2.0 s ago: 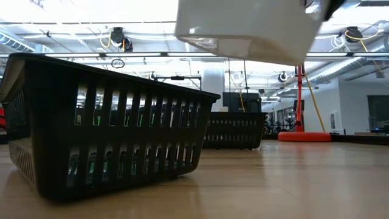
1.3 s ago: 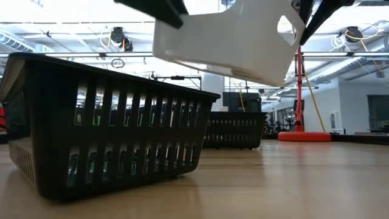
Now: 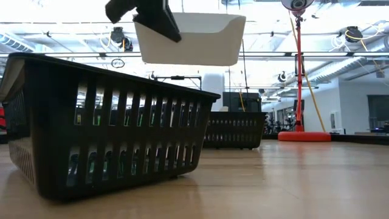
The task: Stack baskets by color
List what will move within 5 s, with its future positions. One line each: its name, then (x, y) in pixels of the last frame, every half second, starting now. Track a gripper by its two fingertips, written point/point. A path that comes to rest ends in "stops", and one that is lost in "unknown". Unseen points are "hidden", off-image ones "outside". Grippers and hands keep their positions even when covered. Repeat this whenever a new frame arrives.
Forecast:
white plastic bin: (190, 39) (193, 40) (194, 41) (194, 41) (193, 48) (191, 66) (194, 71) (196, 77) (198, 84) (198, 90) (197, 94)
robot's left gripper: (180, 40)/(180, 40) (186, 40)/(186, 41) (186, 40)/(186, 41) (190, 35)/(190, 37) outside (114, 6)/(114, 6) (116, 34)/(114, 39) (136, 46)/(131, 48) (145, 42)/(139, 43) stops
robot's right gripper: (232, 4)/outside (214, 16)/(213, 14) (216, 43)/(215, 42) (217, 51)/(217, 51) (216, 54)/(216, 54) (211, 73)/(211, 73) (208, 70)/(208, 70) (212, 70)/(212, 70) (212, 83)/(212, 83) (212, 89)/(212, 89) (212, 92)/(212, 92)

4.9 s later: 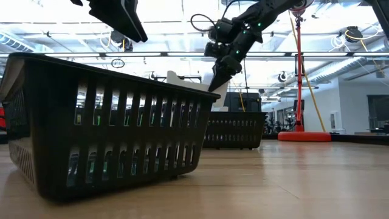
white plastic bin: (198, 92) (197, 103) (197, 114) stops
robot's left gripper: (147, 41)/(140, 42) (148, 41)/(141, 42) (148, 41)/(142, 42) (148, 41)/(142, 42) (144, 40)/(137, 40) (156, 36)/(152, 35) (155, 36)/(150, 35) (149, 9)/outside (102, 12)/(83, 3) (61, 83)/outside (31, 106)/outside
robot's right gripper: (212, 90)/(212, 90) (213, 99)/(213, 99) (211, 99)/(211, 99) (211, 93)/(211, 92) (219, 95)/(218, 94) (221, 114)/(221, 114) (221, 110)/(221, 110) (235, 70)/(235, 70) (252, 31)/(252, 31) (261, 30)/(261, 30) (267, 33)/(267, 33)

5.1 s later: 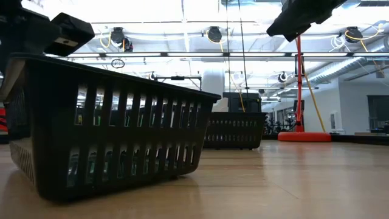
black slotted basket: (107, 126) (108, 120) (158, 38) (204, 25) (213, 38) (213, 63) (224, 92) (221, 105) (222, 121) (222, 127) (222, 127)
robot's left gripper: (28, 110)/outside (20, 115)/(15, 115) (101, 22)/(100, 22) (183, 17)/(182, 17) (192, 31)/(192, 31) (195, 54)/(195, 54) (204, 82)/(204, 82) (200, 94)/(200, 94) (200, 94)/(200, 95) (200, 93)/(201, 95) (190, 38)/(189, 36)
robot's right gripper: (269, 31)/(269, 31) (270, 30)/(270, 30) (278, 25)/(278, 25) (289, 6)/(289, 6) (291, 11)/(291, 11) (290, 13)/(290, 13) (289, 16)/(289, 16) (289, 16)/(289, 17) (289, 16)/(289, 16) (289, 16)/(289, 17) (278, 36)/(278, 36)

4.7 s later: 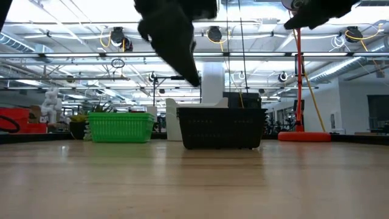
robot's left gripper: (198, 88)/(197, 88) (179, 15)/(179, 14) (137, 0)/(137, 0) (122, 25)/(122, 25) (113, 45)/(113, 45) (102, 49)/(101, 48) (93, 44)/(92, 43) (92, 45)/(91, 45) (92, 46)/(92, 46) (92, 44)/(92, 44) (96, 47)/(95, 47)
robot's right gripper: (287, 22)/(287, 22) (274, 32)/(274, 32) (287, 25)/(287, 25) (302, 40)/(302, 40) (307, 41)/(307, 41) (308, 46)/(308, 46) (310, 44)/(310, 44) (313, 36)/(313, 36) (313, 35)/(313, 35) (317, 41)/(317, 41) (314, 53)/(314, 53)

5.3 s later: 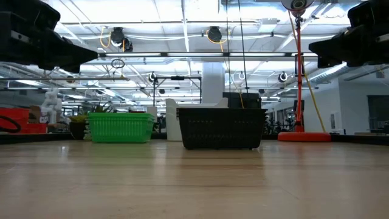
robot's left gripper: (96, 54)/(95, 54) (91, 44)/(90, 44) (88, 49)/(87, 49) stops

